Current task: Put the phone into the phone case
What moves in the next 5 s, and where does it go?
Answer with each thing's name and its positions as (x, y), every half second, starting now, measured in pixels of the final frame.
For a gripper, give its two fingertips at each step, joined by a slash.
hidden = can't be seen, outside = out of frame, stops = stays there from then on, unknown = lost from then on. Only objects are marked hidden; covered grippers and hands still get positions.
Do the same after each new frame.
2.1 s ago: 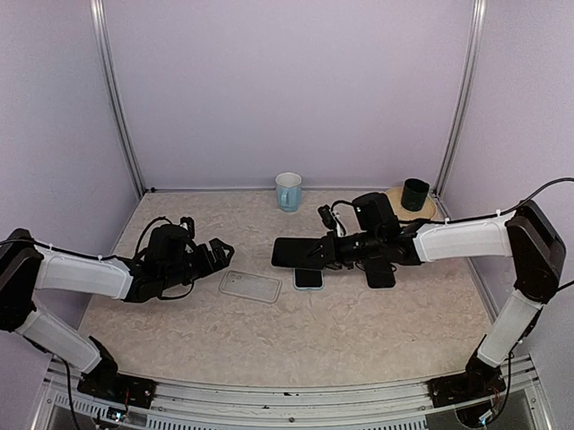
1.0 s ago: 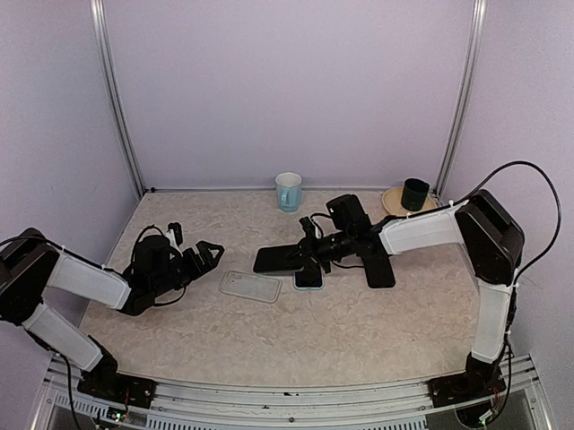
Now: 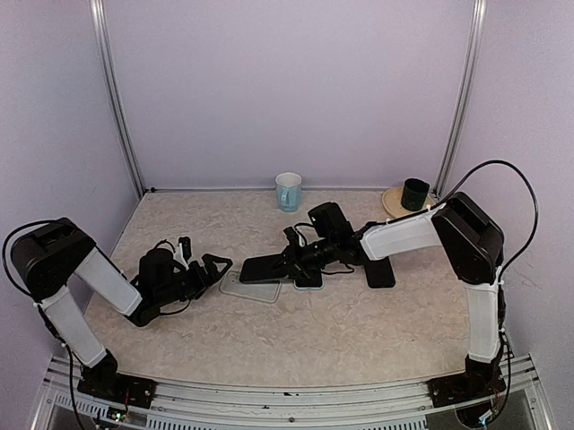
black phone: (267, 268) (264, 273) (262, 272) (259, 272) (256, 278) stops
robot's left gripper: (214, 277)/(230, 262) (216, 276)/(231, 261) (217, 276)/(232, 261) (220, 280)/(236, 265) (222, 280)/(238, 266) (224, 279)/(241, 266) (226, 278)/(242, 264) (226, 277)/(242, 262) (224, 281)/(238, 266) (227, 282)/(240, 269) (234, 280)/(244, 270)
robot's right gripper: (268, 272)/(269, 273) (265, 278)/(266, 279) (264, 276)/(265, 277) (260, 276)/(261, 277) (258, 282)/(259, 283) (257, 284)/(258, 285) (255, 284)/(255, 285) (253, 284)/(254, 285) (254, 287)/(255, 288) (257, 284)/(258, 285) (261, 286)/(262, 287)

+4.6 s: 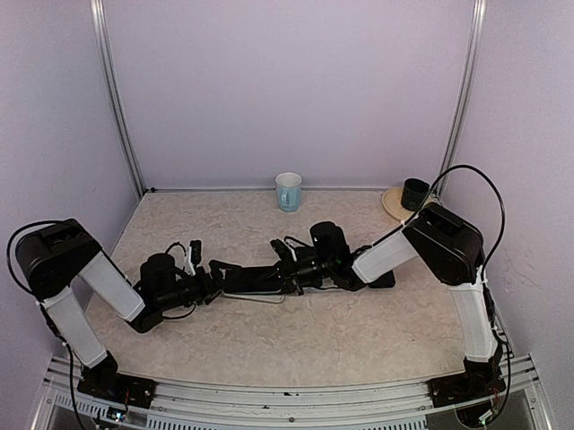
robot's left gripper: (228, 282)/(241, 269) (236, 280)/(245, 271) (242, 282)/(248, 276) (246, 282)/(249, 279) (248, 281)/(250, 278) (250, 281)/(250, 279) (251, 280)/(251, 279) (251, 281)/(251, 280) (249, 280)/(249, 279) stops
robot's right gripper: (258, 284)/(258, 285) (262, 286)/(262, 286) (262, 285)/(262, 286) (262, 284)/(262, 285) (262, 283)/(262, 284) (262, 283)/(262, 284) (263, 283)/(264, 284) (268, 281)/(269, 283) (278, 275)/(279, 277) (289, 272)/(290, 274) (298, 269)/(299, 268)

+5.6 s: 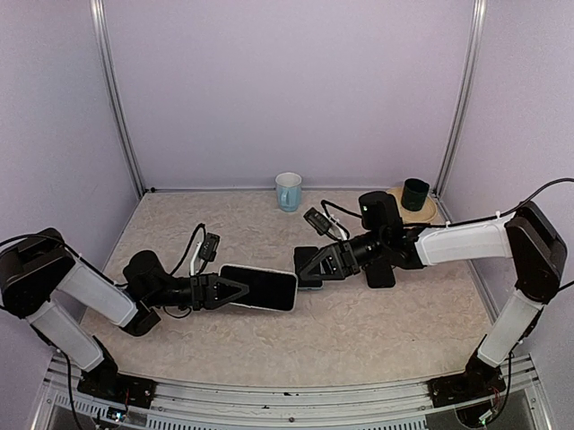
robot's left gripper: (249, 288)/(249, 289) (250, 290)/(249, 291) (251, 290)/(250, 291) (253, 281)/(253, 282) (252, 279)/(252, 280) (245, 275)/(245, 276) (244, 273)/(245, 273) (243, 272)/(243, 272) (243, 274)/(243, 274) (245, 278)/(245, 279) (251, 281)/(252, 282)
robot's right gripper: (301, 277)/(298, 277) (297, 289)/(294, 289) (294, 290)/(293, 289) (291, 285)/(291, 285) (291, 279)/(292, 278) (291, 283)/(292, 283) (284, 294)/(285, 293) (282, 292)/(283, 292) (281, 288)/(284, 285) (295, 286)/(302, 264) (286, 311)/(291, 266)

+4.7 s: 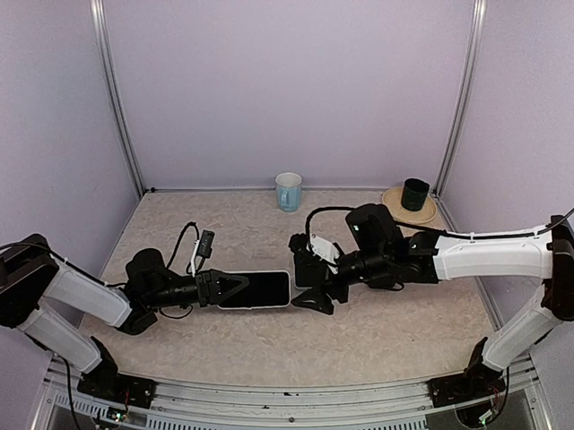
black phone: (254, 290) (258, 292) (260, 292) (261, 293) (261, 293) (261, 293) (261, 294) (262, 295) (260, 293) (250, 282) (245, 274)
clear phone case: (254, 290) (258, 292) (260, 293) (261, 294) (261, 294) (261, 294) (261, 295) (262, 296) (260, 294) (250, 283) (245, 275)
robot's left gripper: (248, 281)/(248, 281) (253, 283)/(253, 283) (255, 285)/(256, 286) (255, 284)/(256, 285) (255, 284)/(256, 284) (255, 285)/(256, 285) (255, 286)/(256, 287) (254, 282)/(257, 283) (220, 263)/(226, 263) (193, 257)/(204, 250) (188, 260)/(200, 250)
robot's right gripper: (293, 303)/(300, 267) (272, 302)/(278, 255) (256, 308)/(261, 262) (255, 318)/(259, 274) (252, 314)/(258, 271) (251, 316)/(256, 273) (253, 314)/(256, 279) (255, 315)/(258, 281) (256, 307)/(263, 275) (240, 288)/(255, 261) (232, 282)/(251, 262)

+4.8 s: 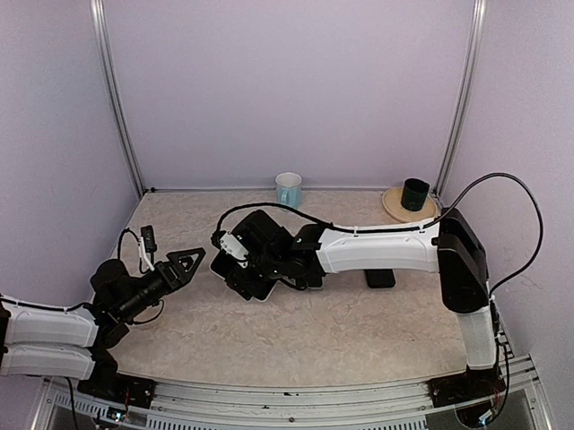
robot's left gripper: (191, 259)/(203, 250) (181, 259)/(193, 248) (180, 265)/(193, 253) (180, 267)/(193, 254) (179, 269)/(193, 256) (180, 278)/(196, 264) (186, 278)/(204, 262) (180, 281)/(199, 263) stops
robot's right gripper: (232, 283)/(250, 261) (234, 277)/(255, 260) (240, 277)/(260, 262) (239, 279)/(260, 265) (234, 280)/(259, 264) (247, 290)/(273, 273) (246, 302)/(269, 285) (214, 305)/(235, 286) (230, 310)/(249, 287) (243, 308)/(261, 280) (239, 305)/(253, 283)

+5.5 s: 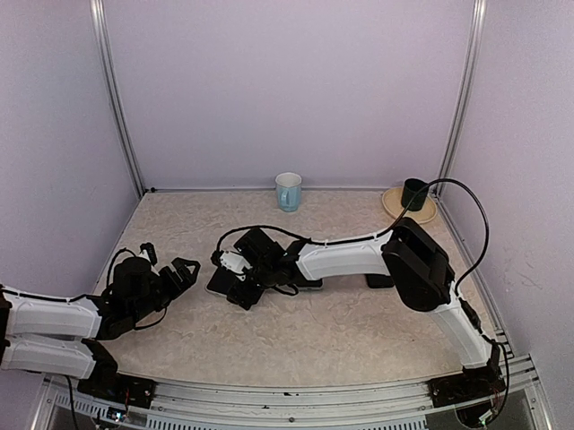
robot's left gripper: (178, 282)/(198, 264) (177, 280)/(199, 262) (187, 284)/(209, 267) (188, 282)/(209, 264) (190, 284)/(213, 267) (198, 283)/(219, 267) (199, 284)/(221, 268) (187, 264)/(210, 248) (173, 251)/(200, 237) (166, 236)/(198, 226) (149, 225)/(183, 216)
robot's right gripper: (230, 301)/(244, 279) (239, 297)/(255, 276) (249, 273)/(269, 254) (239, 268)/(259, 249) (240, 264)/(261, 247) (240, 263)/(262, 246) (242, 264)/(265, 246) (265, 262)/(291, 241) (327, 227)/(358, 212) (389, 221)/(422, 213) (410, 220)/(445, 217)

